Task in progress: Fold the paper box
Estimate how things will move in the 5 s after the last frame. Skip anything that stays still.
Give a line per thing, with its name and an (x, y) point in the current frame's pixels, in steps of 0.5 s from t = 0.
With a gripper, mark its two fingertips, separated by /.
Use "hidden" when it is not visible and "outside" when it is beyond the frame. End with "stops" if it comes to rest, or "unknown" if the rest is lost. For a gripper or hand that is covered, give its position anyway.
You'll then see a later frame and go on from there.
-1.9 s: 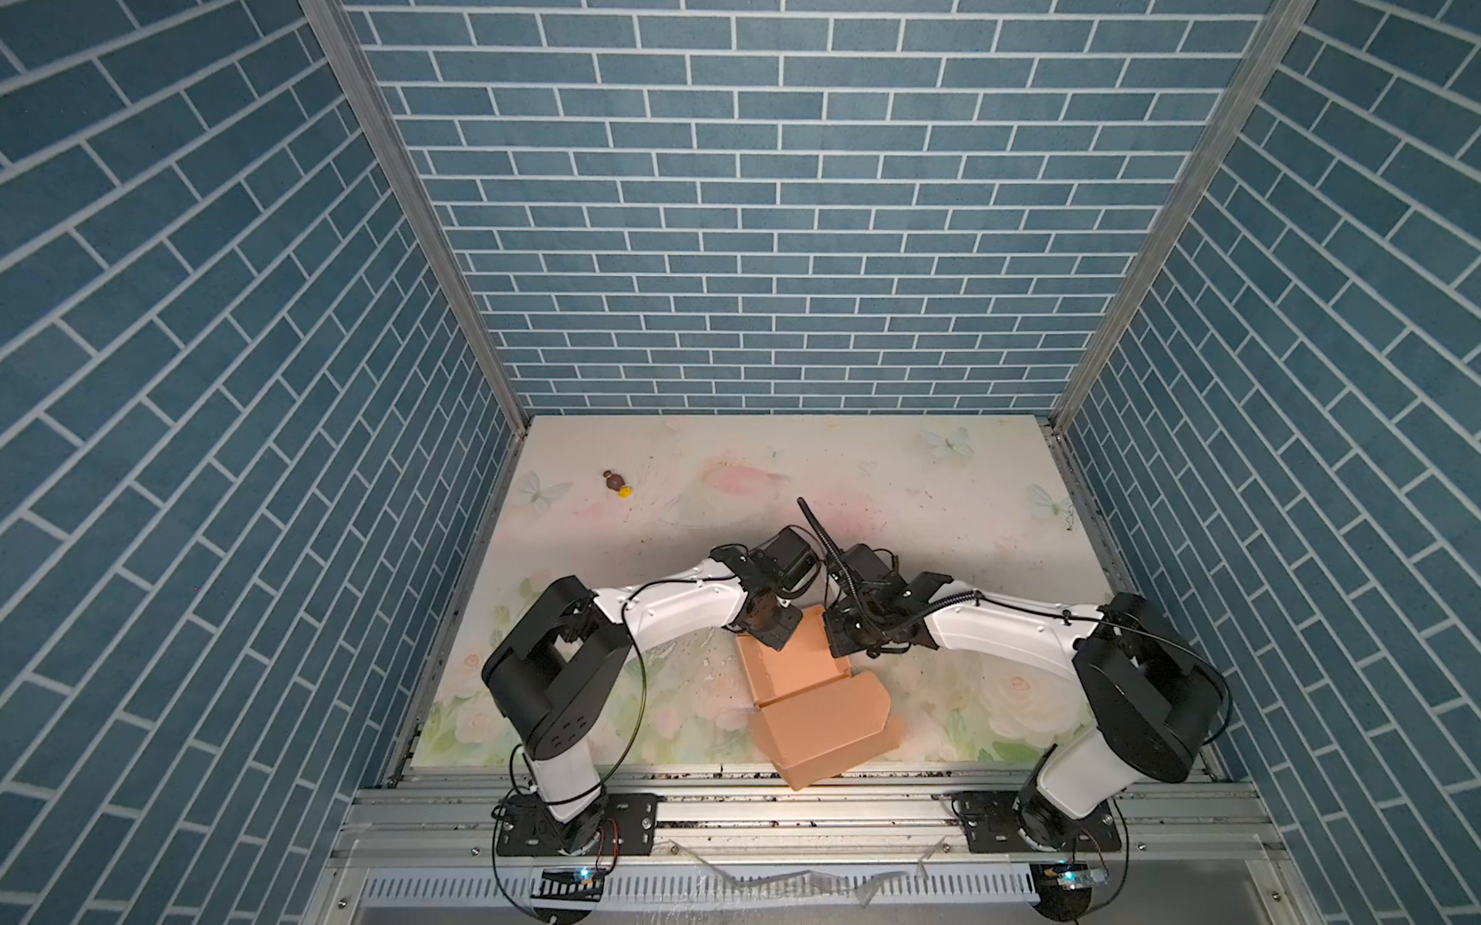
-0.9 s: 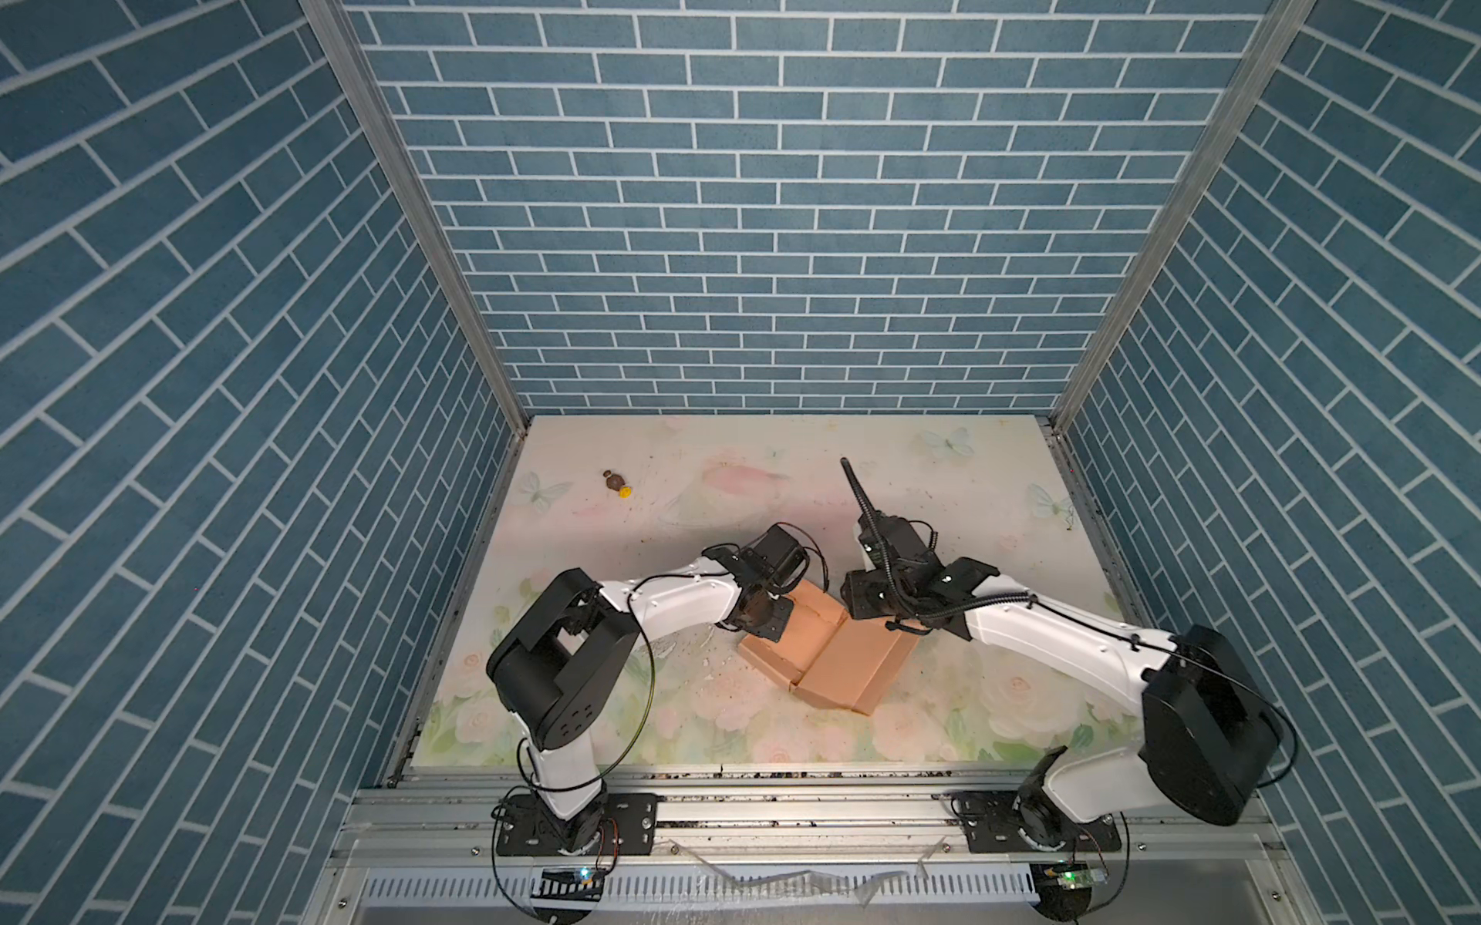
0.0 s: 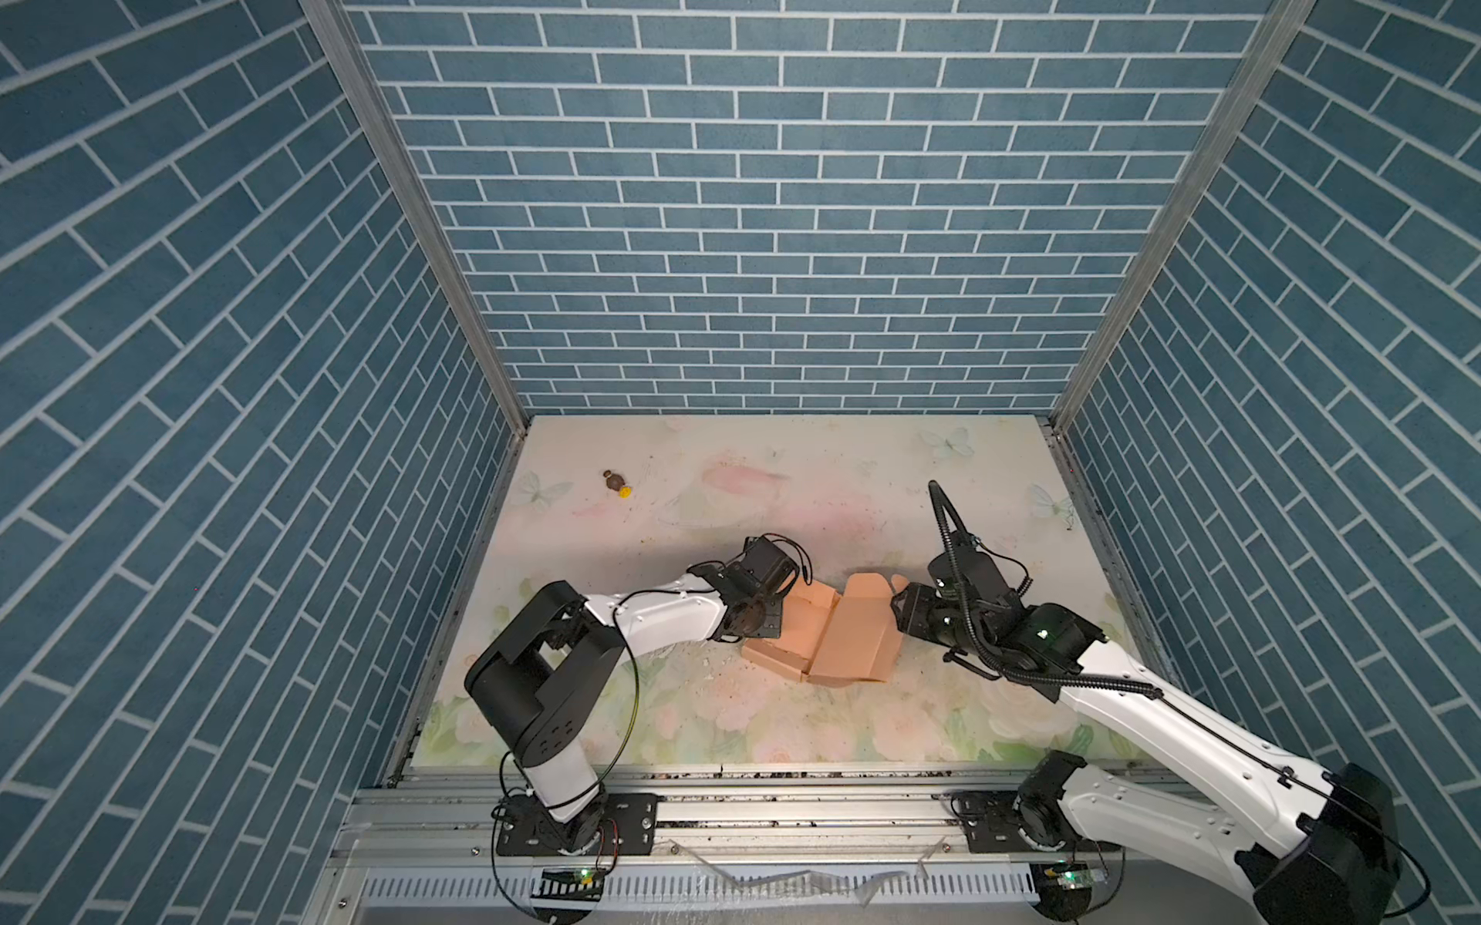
orange paper box: (826, 629) (826, 615) (826, 606) (828, 608) (828, 608) (828, 608) (828, 607) (826, 604) (825, 595) (819, 584) (817, 580)
robot's left gripper: (759, 619)/(760, 619) (743, 629)/(759, 630) (739, 606)/(772, 612) (783, 557)/(812, 568) (804, 540)/(826, 555) (823, 536)/(837, 549) (823, 548)/(830, 554) (826, 553)/(827, 554) (801, 545)/(801, 545) (776, 553)/(776, 554) (768, 558)/(768, 558)
robot's right gripper: (894, 601)/(920, 610) (883, 611)/(883, 611) (875, 588)/(875, 588) (871, 580)/(872, 580) (868, 577)/(868, 577) (866, 575)/(866, 575) (867, 574)/(867, 574) (865, 571)/(866, 571) (866, 554)/(893, 550) (887, 564)/(917, 562) (877, 567)/(903, 566)

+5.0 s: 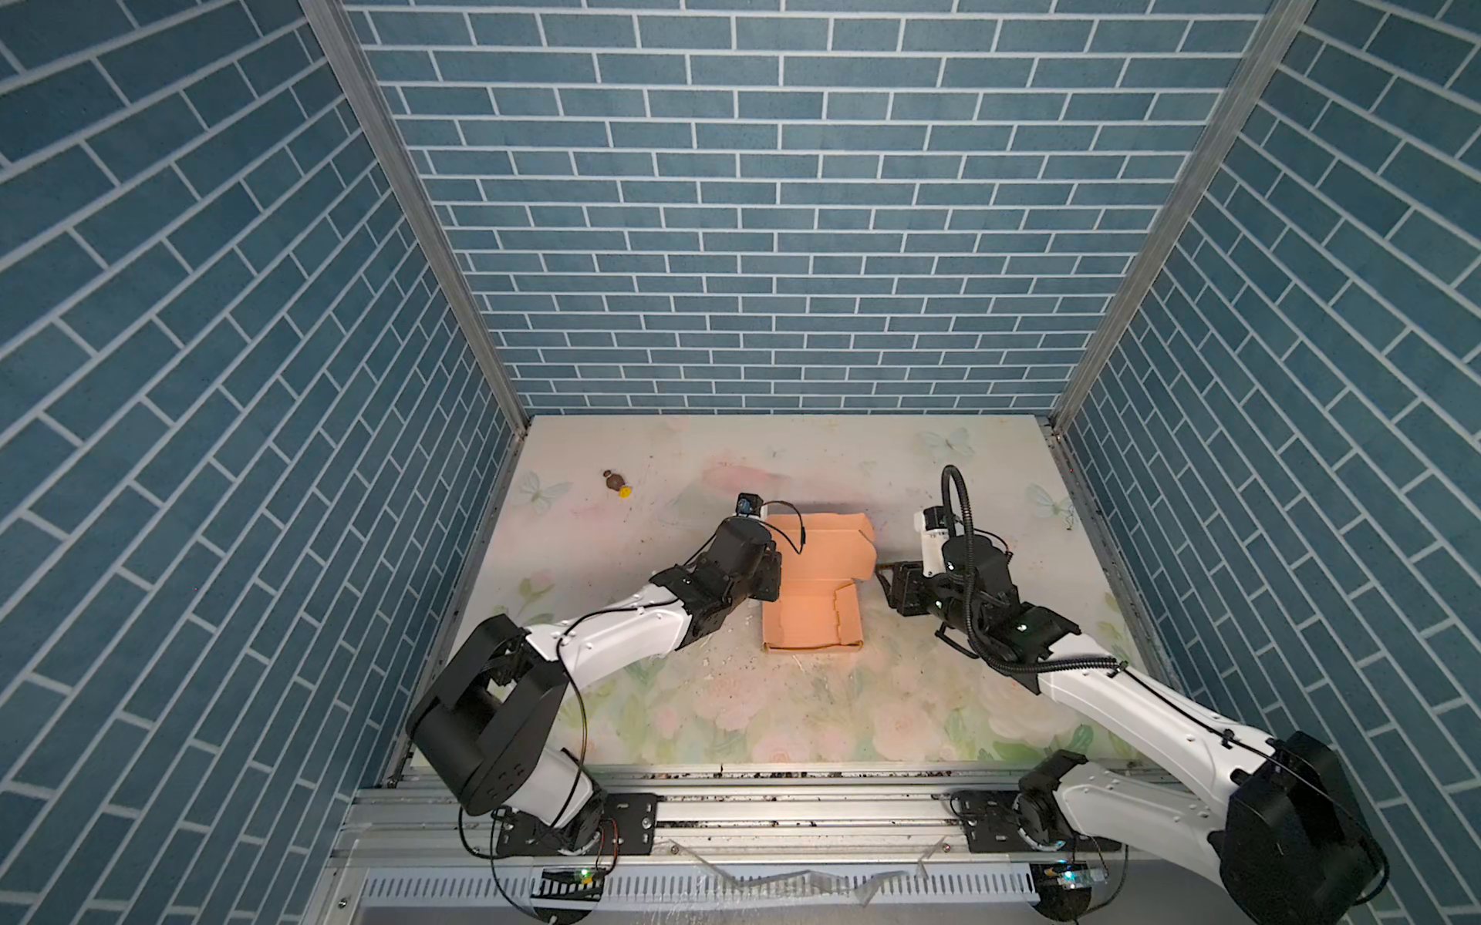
robot's right gripper: (878, 568)/(904, 566) (863, 562)/(887, 560) (866, 536)/(868, 535) (877, 546)/(896, 541) (869, 514)/(899, 503) (872, 538)/(897, 530) (872, 541)/(888, 536) stops

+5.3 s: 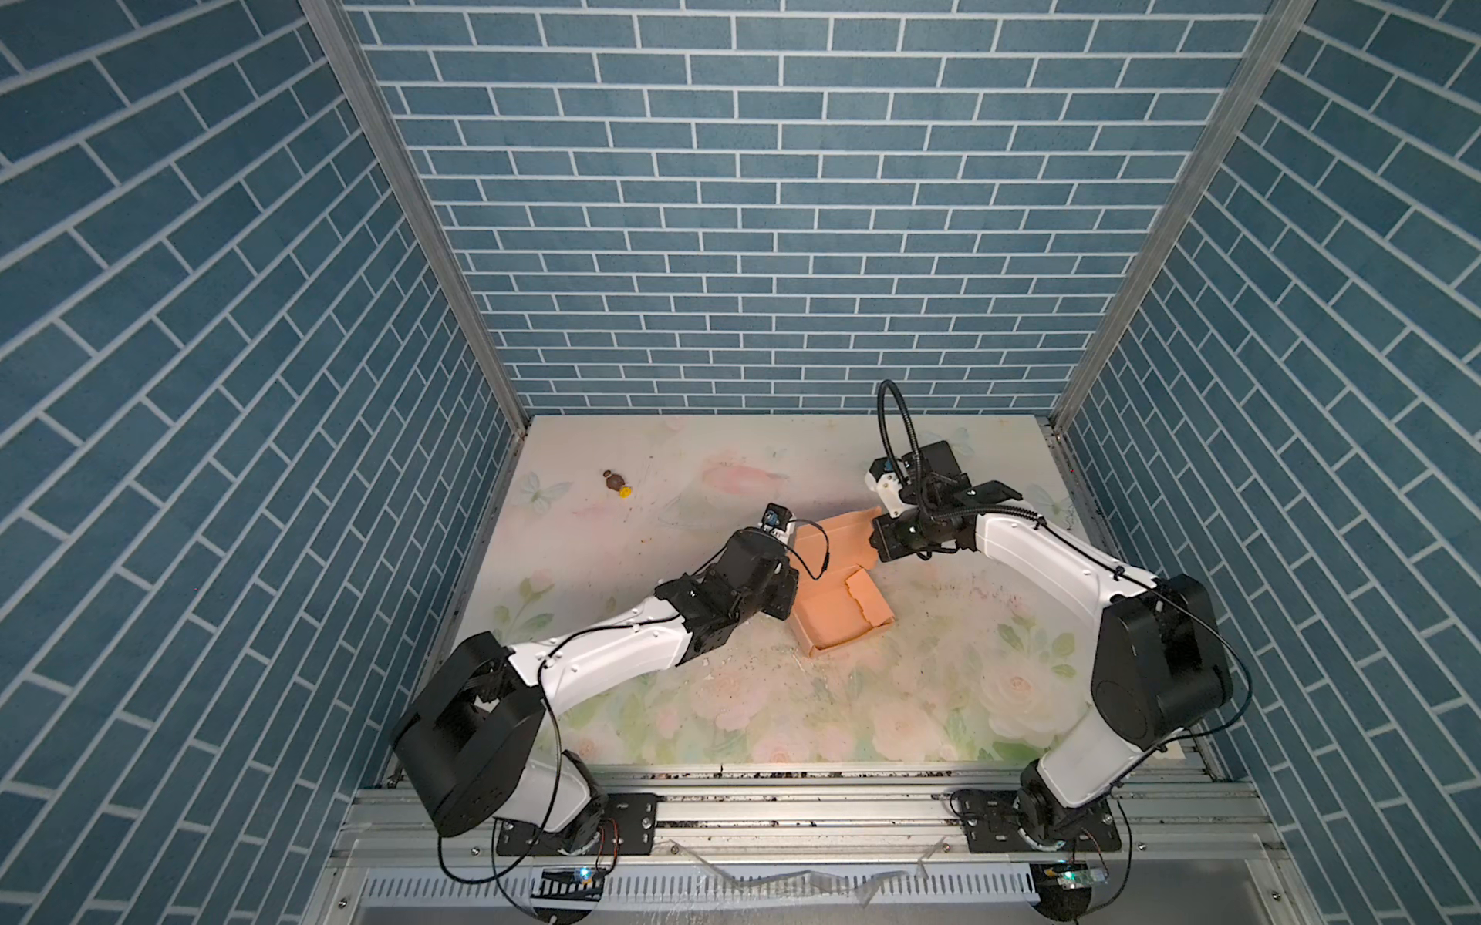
robot's left gripper: (785, 568)/(788, 569) (762, 563)/(792, 574) (765, 543)/(796, 554) (776, 542)/(803, 552) (783, 546)/(796, 551) (792, 547)/(792, 547) (787, 533)/(787, 533) (787, 523)/(787, 523) (783, 529)/(784, 529) stops

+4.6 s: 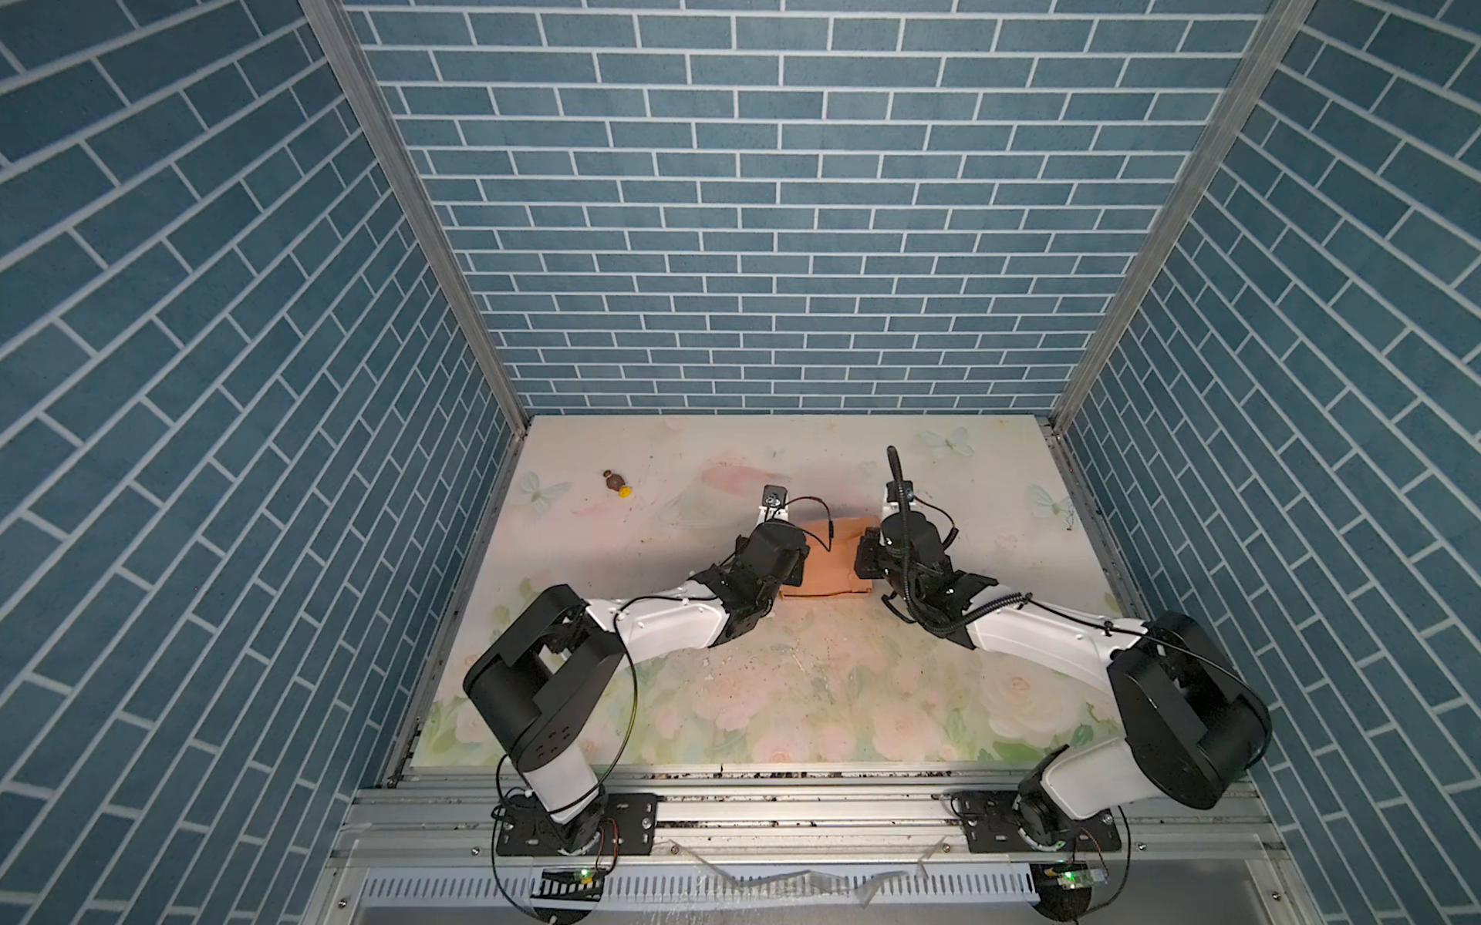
orange paper box: (828, 557) (831, 567) (835, 573) (834, 575) (835, 576) (834, 577) (833, 581) (831, 584) (840, 591) stops
robot's left gripper: (781, 533)/(782, 533) (787, 544)/(787, 544) (792, 555)/(793, 555) (789, 563)/(792, 564) (756, 589)/(777, 592) (744, 580)/(769, 581) (780, 537)/(807, 541) (784, 563)/(810, 567) stops
robot's right gripper: (869, 531)/(870, 531) (872, 544)/(873, 544) (876, 553)/(877, 553) (873, 562)/(874, 562) (874, 569)/(875, 569) (872, 577)/(872, 577) (865, 580)/(866, 579) (852, 587)/(869, 582) (851, 613)/(880, 604) (885, 645)/(916, 638) (886, 644)/(913, 636)

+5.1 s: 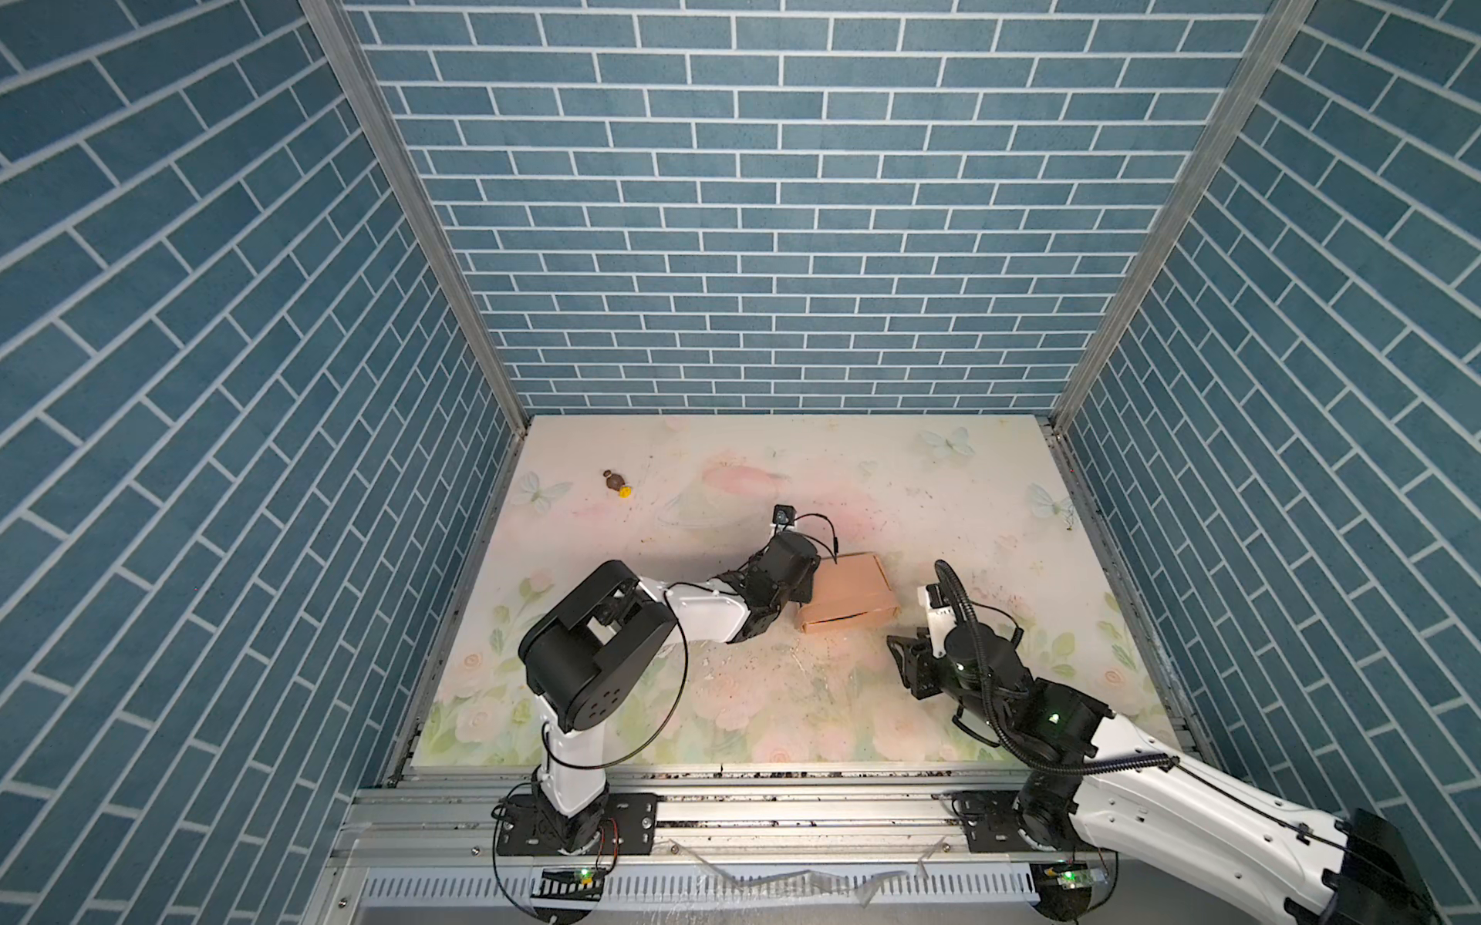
robot's left gripper: (781, 559)/(805, 562) (776, 566)/(803, 570) (774, 573)/(806, 581) (768, 580)/(801, 587) (776, 581)/(809, 589) (769, 583)/(802, 589) (749, 582)/(782, 584) (729, 591)/(761, 589) (749, 625)/(782, 624) (752, 616)/(784, 615) (741, 595)/(773, 593)
robot's right gripper: (888, 641)/(915, 633) (878, 606)/(905, 600) (881, 592)/(907, 590) (876, 607)/(899, 605) (881, 614)/(902, 612) (848, 597)/(868, 593) (827, 607)/(844, 602) (870, 556)/(890, 556) (875, 562)/(894, 561) (871, 577)/(889, 575) (848, 594)/(866, 592)

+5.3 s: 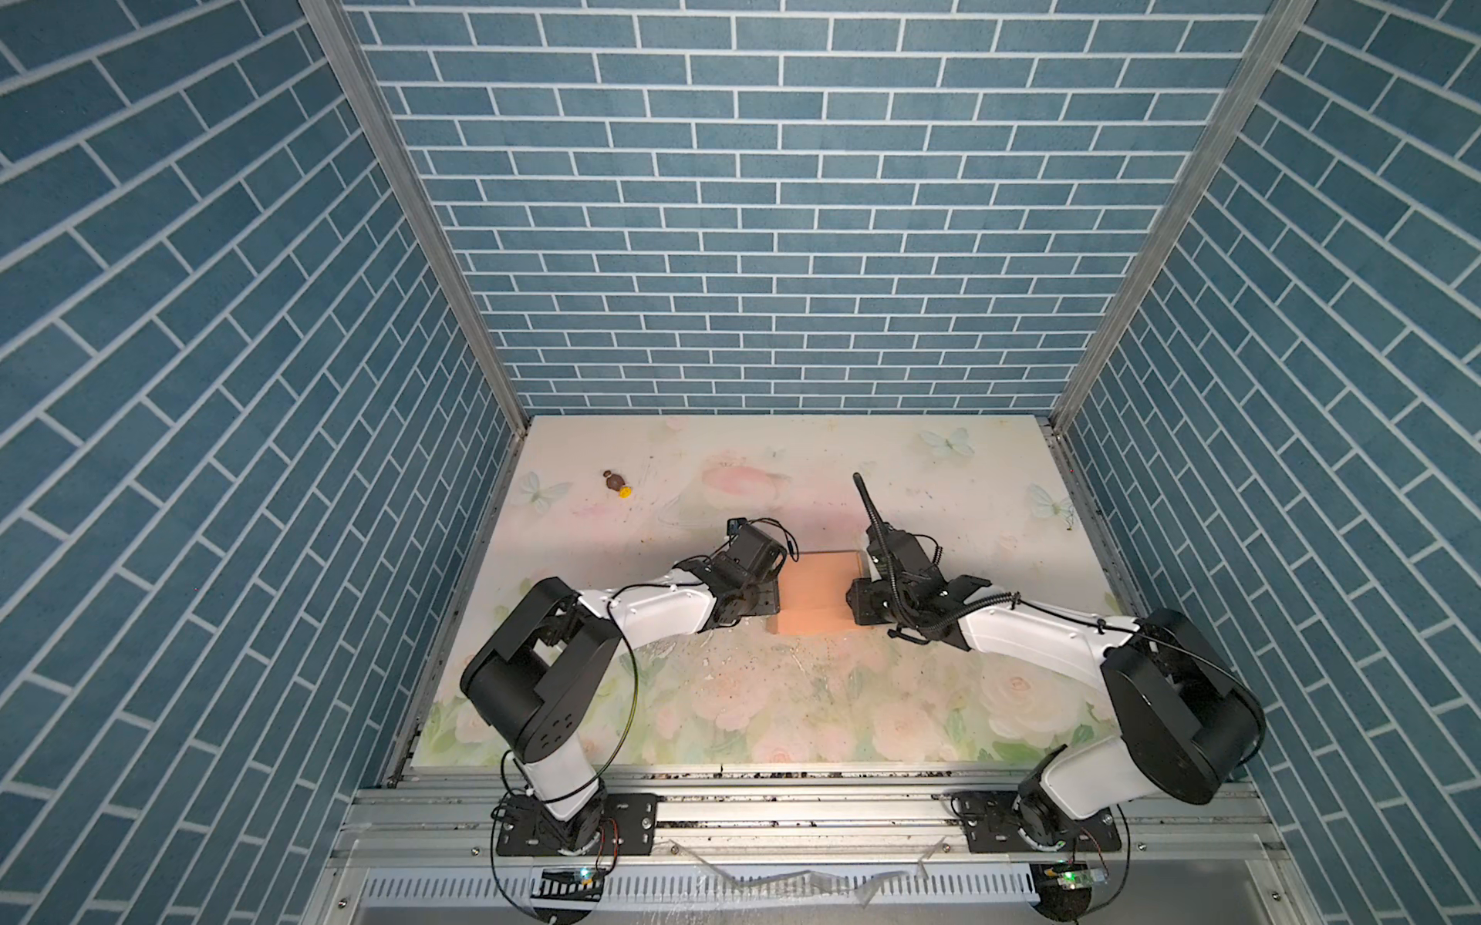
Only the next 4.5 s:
robot's left gripper: (740, 594)/(773, 591) (738, 597)/(770, 594) (765, 614)/(796, 614) (775, 619)/(806, 619) (778, 618)/(808, 618) (756, 614)/(787, 615) (740, 627)/(772, 629) (760, 623)/(789, 626) stops
robot's right gripper: (846, 598)/(865, 597) (870, 589)/(890, 588) (871, 625)/(890, 623) (855, 619)/(873, 618) (857, 619)/(873, 619) (874, 616)/(891, 616) (878, 628)/(895, 628) (873, 626)/(890, 627) (866, 629)/(884, 630) (860, 617)/(878, 617)

